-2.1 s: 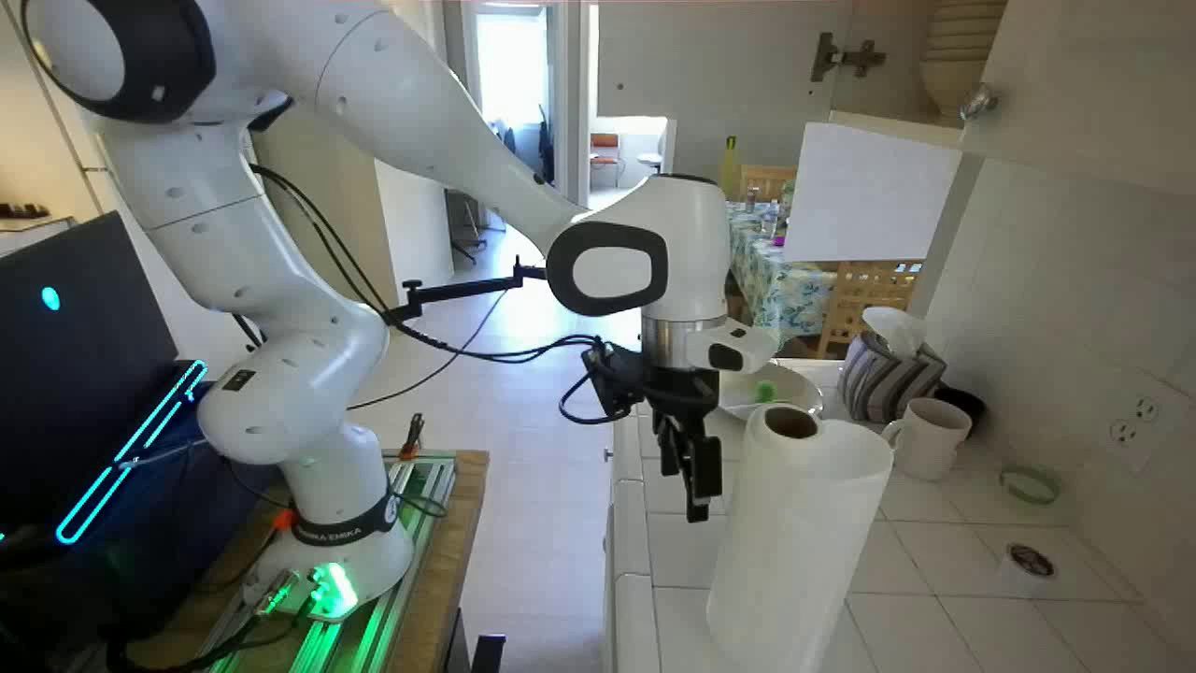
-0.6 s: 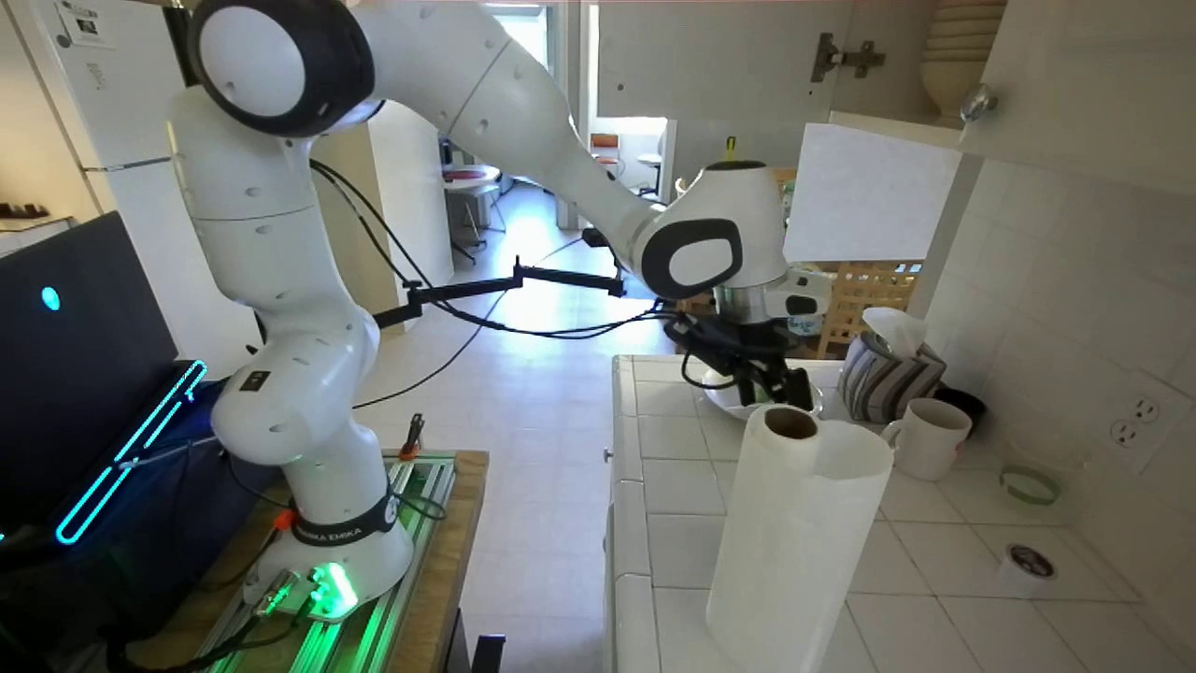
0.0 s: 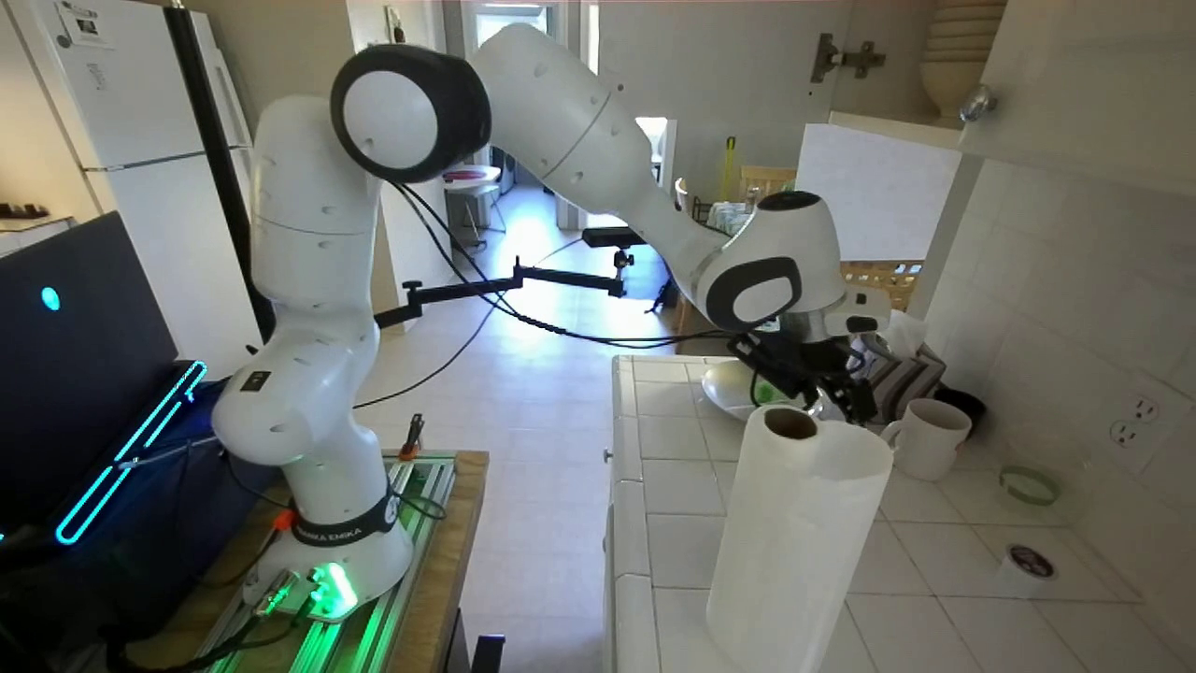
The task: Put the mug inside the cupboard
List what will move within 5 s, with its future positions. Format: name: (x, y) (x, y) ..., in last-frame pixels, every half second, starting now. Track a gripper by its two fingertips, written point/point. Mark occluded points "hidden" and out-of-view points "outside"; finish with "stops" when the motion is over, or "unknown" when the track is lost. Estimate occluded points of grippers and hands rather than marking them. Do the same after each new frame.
white mug: (929, 437) (929, 437) (929, 437) (929, 437) (929, 437) (931, 434) (932, 431) (925, 423) (907, 405) (874, 397) (814, 365)
gripper: (855, 431)/(813, 402) (864, 439)/(822, 410) (877, 435)/(834, 405) (903, 433)/(860, 403) (913, 441)/(876, 410) (913, 433)/(896, 419) (911, 430)/(902, 423) (906, 421)/(898, 414) (890, 404)/(881, 397) (856, 396)/(848, 389) (796, 365)/(788, 358)

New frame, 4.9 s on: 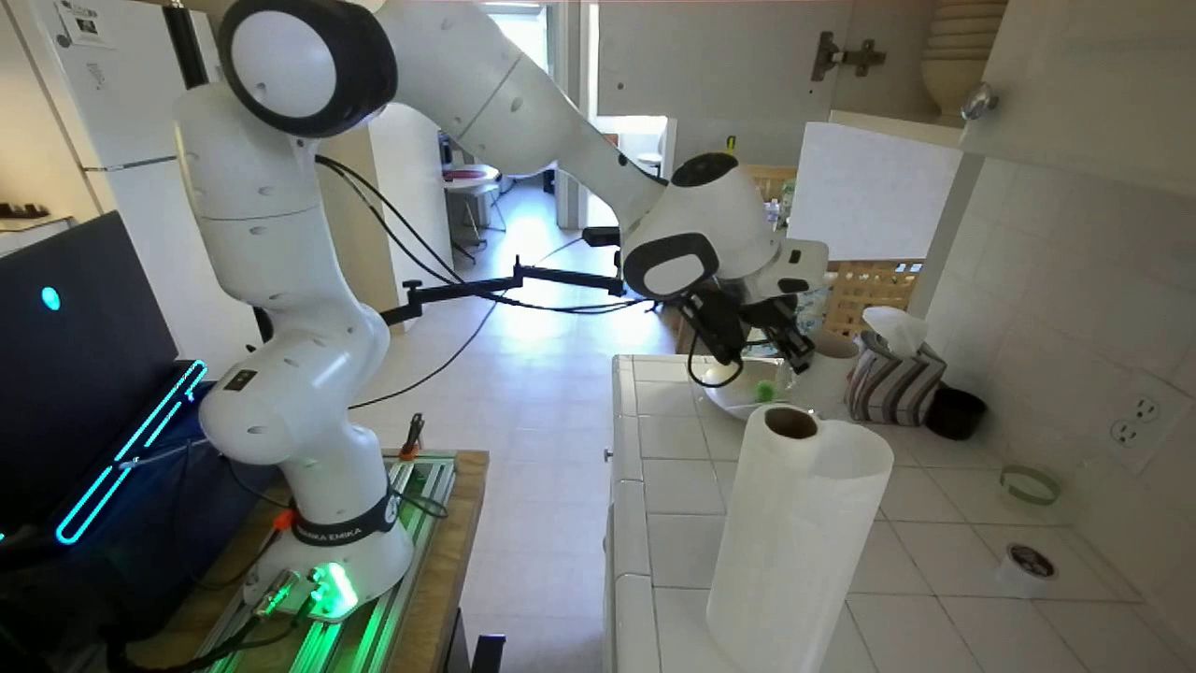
white mug: (817, 374) (799, 310) (782, 246) (781, 187) (813, 136) (845, 85) (860, 61) (860, 60) (855, 68) (869, 48) (904, 47)
gripper: (801, 370)/(793, 363) (764, 323)/(756, 317) (743, 256)/(734, 252) (755, 165)/(744, 164) (782, 97)/(770, 97) (836, 54)/(824, 54) (844, 49)/(832, 49) (844, 50)/(831, 50) (840, 60)/(828, 60) (855, 37)/(842, 38) (891, 36)/(878, 37)

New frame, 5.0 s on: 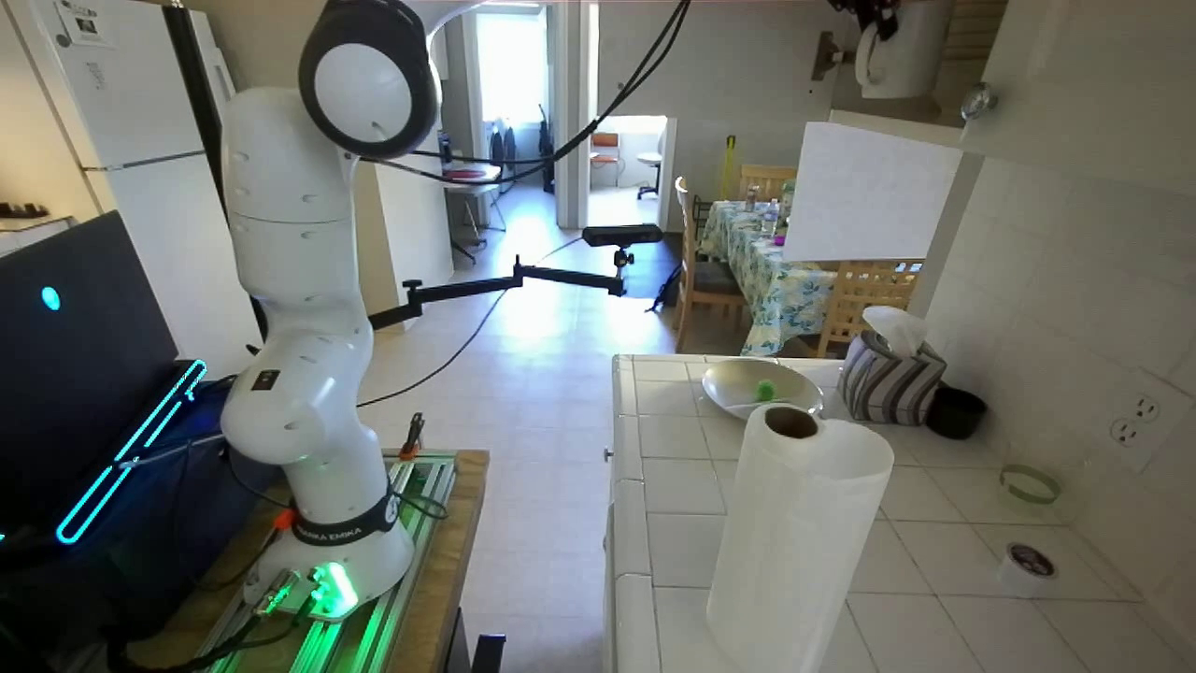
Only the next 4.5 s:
white mug: (904, 47) (931, 60) (936, 67) stops
gripper: (891, 36)/(878, 37) (920, 49)/(906, 50) (924, 54)/(911, 54) (931, 55)/(914, 55) (951, 34)/(902, 37) outside/(886, 1) outside outside outside outside

